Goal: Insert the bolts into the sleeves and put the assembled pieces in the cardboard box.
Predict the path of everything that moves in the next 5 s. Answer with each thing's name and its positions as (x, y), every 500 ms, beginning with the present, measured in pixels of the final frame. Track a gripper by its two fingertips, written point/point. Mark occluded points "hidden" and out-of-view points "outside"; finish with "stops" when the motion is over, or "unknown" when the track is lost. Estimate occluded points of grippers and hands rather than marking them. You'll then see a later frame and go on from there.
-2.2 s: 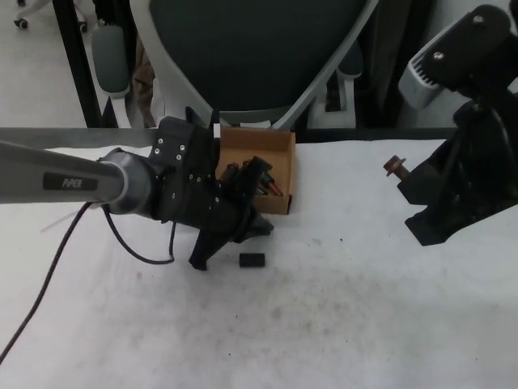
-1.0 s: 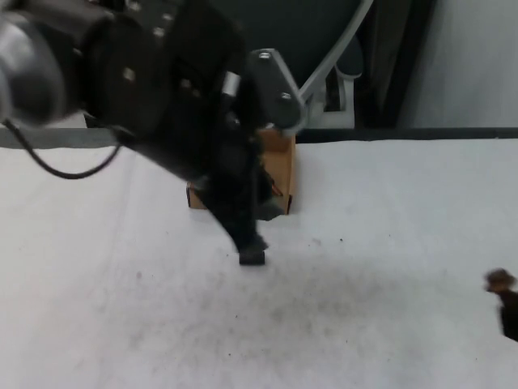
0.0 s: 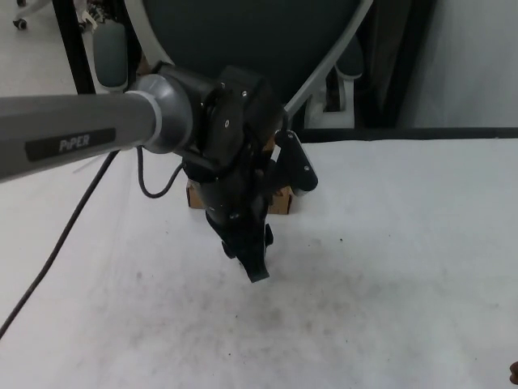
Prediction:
black cylindrical sleeve: hidden hidden hidden hidden hidden hidden (290, 259) (285, 289) (267, 299) (241, 281) (250, 290)
copper-colored flanged bolt: (516, 380) (516, 380) (516, 380) (516, 380) (516, 374) (516, 366) (512, 358) (492, 345) (412, 299) (299, 234) (262, 224)
left gripper: (265, 247)/(255, 215) (261, 265)/(252, 236) (256, 266)/(250, 246) (256, 266)/(251, 251) (261, 270)/(256, 257) (267, 276)/(262, 263) (287, 273)/(280, 259) (296, 301)/(289, 285) (279, 310)/(272, 293) (253, 290)/(246, 274) (262, 299)/(256, 282)
right gripper: outside outside outside outside outside outside (503, 368)/(507, 350) (483, 352)/(488, 333) (403, 301)/(407, 283) (290, 234)/(293, 217) (253, 223)/(255, 207)

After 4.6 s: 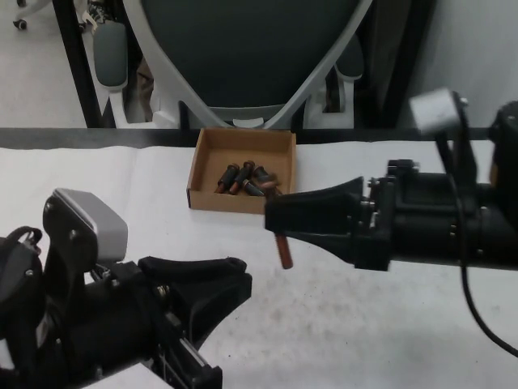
black cylindrical sleeve: (236, 277) (254, 293) (264, 293) (264, 292) (263, 294) (264, 301) (267, 288) (258, 272) (259, 275) stops
copper-colored flanged bolt: (277, 221) (259, 224) (247, 231) (247, 230) (246, 227) (244, 224) (257, 203) (257, 206) (255, 209) stops
left gripper: (248, 286)/(240, 270) (266, 303)/(259, 285) (276, 303)/(270, 286) (276, 301)/(269, 285) (275, 303)/(269, 287) (276, 312)/(270, 294) (279, 298)/(273, 280) (270, 281)/(263, 264) (271, 284)/(264, 267) stops
right gripper: (268, 220)/(270, 204) (249, 223)/(251, 207) (236, 230)/(240, 212) (236, 229)/(239, 211) (235, 226)/(238, 209) (233, 222)/(236, 205) (246, 203)/(248, 188) (245, 207)/(248, 190) (244, 210)/(247, 193) (244, 211)/(247, 194) (243, 215)/(246, 198)

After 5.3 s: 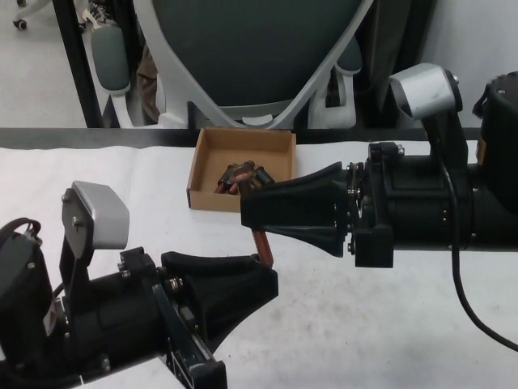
black cylindrical sleeve: (263, 274) (270, 278) (266, 262) (258, 238) (246, 219) (227, 206) (215, 198) hidden hidden hidden hidden
copper-colored flanged bolt: (255, 216) (255, 214) (252, 203) (252, 199) (244, 198) (226, 204) (214, 203) (213, 193) (213, 182) (216, 177) (225, 182)
left gripper: (274, 284)/(267, 267) (281, 288)/(274, 271) (278, 269)/(271, 254) (272, 244)/(263, 229) (261, 222)/(252, 209) (243, 207)/(233, 194) (231, 195)/(222, 182) (229, 187)/(222, 174) (226, 179)/(222, 167) (227, 177)/(224, 164) (233, 183)/(231, 170)
right gripper: (243, 216)/(245, 199) (244, 215)/(247, 198) (241, 203)/(244, 186) (243, 198)/(245, 181) (270, 197)/(275, 179) (335, 201)/(346, 180) (375, 203)/(388, 181) outside outside outside outside

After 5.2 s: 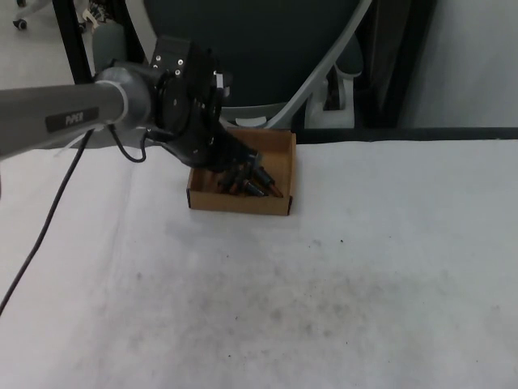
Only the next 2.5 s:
copper-colored flanged bolt: (229, 183) (230, 189) (231, 194) stops
left gripper: (236, 186)/(234, 173) (227, 172)/(228, 156) (219, 159)/(222, 140) (195, 103)/(197, 78) (99, 135)/(101, 109) outside

